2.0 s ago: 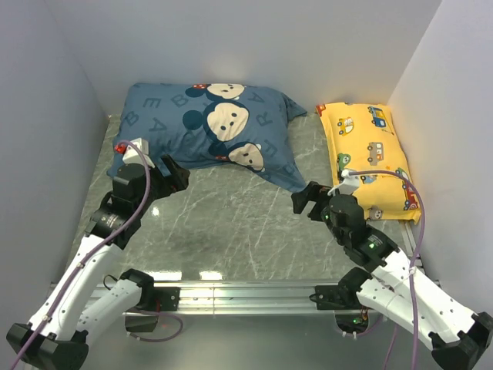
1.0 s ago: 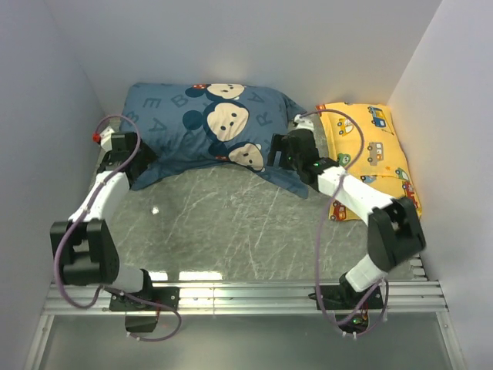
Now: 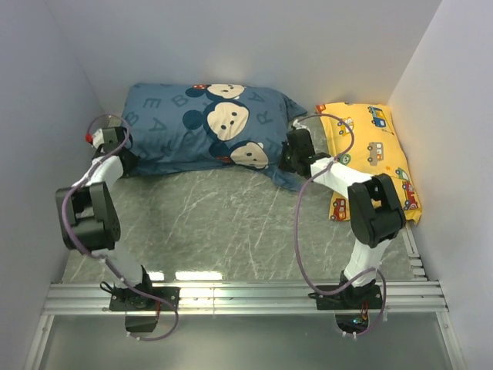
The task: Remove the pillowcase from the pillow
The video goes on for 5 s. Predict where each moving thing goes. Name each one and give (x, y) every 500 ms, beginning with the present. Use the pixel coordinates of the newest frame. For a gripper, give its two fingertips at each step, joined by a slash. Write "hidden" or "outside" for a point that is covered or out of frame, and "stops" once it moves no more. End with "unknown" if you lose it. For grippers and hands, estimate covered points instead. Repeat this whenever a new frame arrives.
blue cartoon pillowcase: (211, 131) (206, 160) (214, 203) (214, 203) (213, 202) (220, 187) (226, 181) (228, 180) (228, 180) (228, 180) (229, 176)
robot's left gripper: (133, 166)/(133, 166) (82, 116)/(82, 116) (134, 144)/(134, 144) (121, 134)/(137, 121) (114, 169)/(130, 153) (152, 185)/(155, 182) (148, 190)/(164, 174) (134, 208)/(144, 191) (147, 203)/(149, 200) stops
robot's right gripper: (280, 165)/(280, 165) (304, 122)/(304, 122) (283, 153)/(289, 154) (282, 125)/(301, 129) (245, 220)/(260, 215) (271, 169)/(280, 170) (224, 182)/(243, 176) (164, 220)/(183, 203) (158, 207)/(178, 190) (167, 197)/(180, 186) (207, 167)/(210, 166)

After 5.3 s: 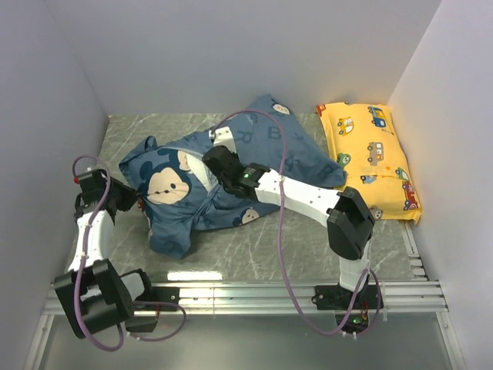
blue cartoon pillowcase: (230, 173) (230, 172) (230, 172) (230, 171) (237, 161) (236, 163) (236, 164) (236, 164) (236, 165) (237, 165) (246, 150)
white pillow: (231, 170) (231, 170) (231, 170) (231, 169) (233, 161) (232, 163) (232, 163) (232, 163) (233, 164) (234, 164) (247, 150)
robot's left gripper: (140, 192)/(140, 192) (130, 173)/(146, 159) (170, 179)/(192, 167) (178, 180)/(190, 174) (154, 184)/(154, 184) (164, 200)/(164, 200) (163, 199)/(163, 199) (163, 199)/(163, 199) (163, 199)/(163, 199) (164, 198)/(164, 198) (158, 191)/(158, 191)
robot's right gripper: (228, 169)/(228, 169) (225, 171)/(225, 171) (223, 171)/(223, 171) (224, 169)/(224, 169) (237, 164)/(237, 164) (237, 169)/(238, 169) (230, 161)/(241, 160) (206, 161)/(219, 157) (180, 193)/(197, 183) (186, 188)/(187, 188) (214, 168)/(214, 168)

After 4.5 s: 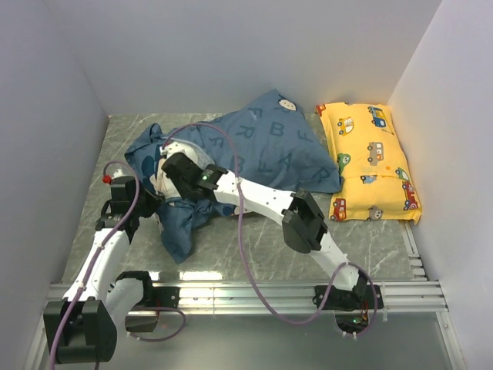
blue cartoon pillowcase: (236, 165) (246, 150) (248, 151) (248, 152) (248, 152) (249, 152) (250, 149) stops
white pillow: (234, 164) (247, 150) (249, 150) (249, 150) (249, 151) (250, 151) (252, 147) (255, 144) (256, 145) stops
robot's left gripper: (164, 198)/(164, 198) (158, 191)/(158, 191) (168, 186)/(169, 185) (176, 187)/(195, 175) (192, 200)/(192, 200) (194, 200)/(194, 200) (191, 206)/(193, 204) (189, 223)/(191, 222) (181, 192)/(196, 173) (194, 195)/(200, 187) (196, 201)/(196, 201)
robot's right gripper: (186, 188)/(187, 188) (214, 168)/(214, 168) (210, 169)/(210, 169) (209, 165)/(209, 165) (206, 169)/(206, 169) (209, 165)/(209, 165) (210, 161)/(210, 161) (220, 144)/(220, 144) (216, 157)/(216, 157) stops

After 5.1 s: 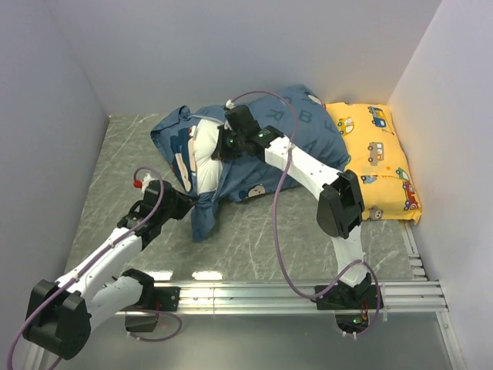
blue cartoon pillowcase: (253, 149) (252, 148) (252, 148) (251, 150) (251, 151) (249, 154) (246, 157) stops
white pillow: (257, 148) (257, 147) (257, 147) (257, 149) (257, 151) (255, 155) (251, 160) stops
robot's left gripper: (196, 201)/(196, 201) (197, 200)/(197, 200) (195, 201)/(195, 201) (194, 209)/(194, 208) (197, 214)/(197, 214) (189, 207)/(189, 207) (184, 204)/(184, 204) (193, 207)/(193, 207) (193, 206)/(193, 206) (191, 209)/(191, 209) (174, 199)/(188, 186)
robot's right gripper: (214, 156)/(214, 156) (217, 155)/(217, 155) (217, 155)/(217, 155) (218, 158)/(218, 158) (220, 158)/(220, 158) (226, 171)/(226, 171) (219, 193)/(219, 193) (212, 193)/(225, 188) (186, 181)/(206, 172) (202, 190)/(203, 189) (206, 191)/(206, 191)

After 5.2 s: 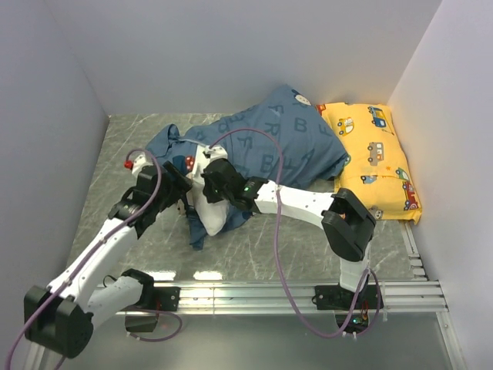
blue cartoon pillowcase: (247, 160) (255, 162) (261, 163) (263, 163) (259, 160) (259, 154) (258, 154) (257, 154) (256, 154) stops
white pillow: (251, 162) (252, 162) (253, 159) (253, 157) (246, 152) (242, 147) (238, 148) (238, 148) (236, 148) (235, 147) (230, 145)
robot's left gripper: (173, 195)/(190, 181) (166, 182)/(166, 182) (167, 185)/(167, 185) (163, 180)/(173, 167) (131, 158)/(141, 138) (169, 165)/(184, 149) (188, 190)/(205, 176) (192, 179)/(192, 178) (180, 179)/(180, 179) (180, 173)/(180, 173) (179, 170)/(179, 170)
robot's right gripper: (207, 191)/(207, 191) (220, 193)/(220, 193) (247, 184)/(247, 184) (241, 177)/(241, 177) (226, 170)/(226, 170) (201, 148)/(201, 148) (185, 155)/(185, 155) (189, 161)/(189, 161) (215, 148)/(232, 145) (235, 195)/(254, 191) (230, 185)/(250, 182)

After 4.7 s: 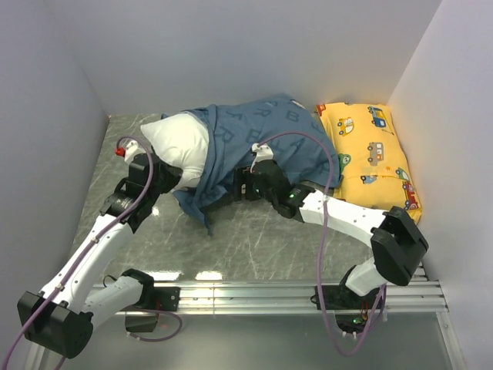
blue cartoon pillowcase: (255, 153) (250, 152) (247, 151) (246, 155) (243, 166) (241, 168) (245, 170) (257, 171) (255, 173) stops
white pillow: (234, 146) (226, 144) (219, 144) (217, 152) (216, 164) (217, 169) (219, 172) (222, 175) (216, 177) (213, 178) (212, 179)
robot's left gripper: (179, 170)/(179, 169) (178, 169)/(179, 169) (142, 153)/(142, 152) (143, 173)/(143, 173) (131, 196)/(141, 177) (148, 176)/(164, 159) (165, 175)/(166, 174) (154, 179)/(154, 179) (149, 182)/(149, 182) stops
robot's right gripper: (231, 188)/(250, 185) (242, 179)/(243, 179) (266, 164)/(266, 164) (273, 170)/(273, 170) (243, 151)/(257, 148) (207, 143)/(225, 138) (221, 149)/(221, 149) (269, 132)/(269, 132) (257, 140)/(272, 141) (251, 208)/(269, 204) (237, 212)/(255, 208)

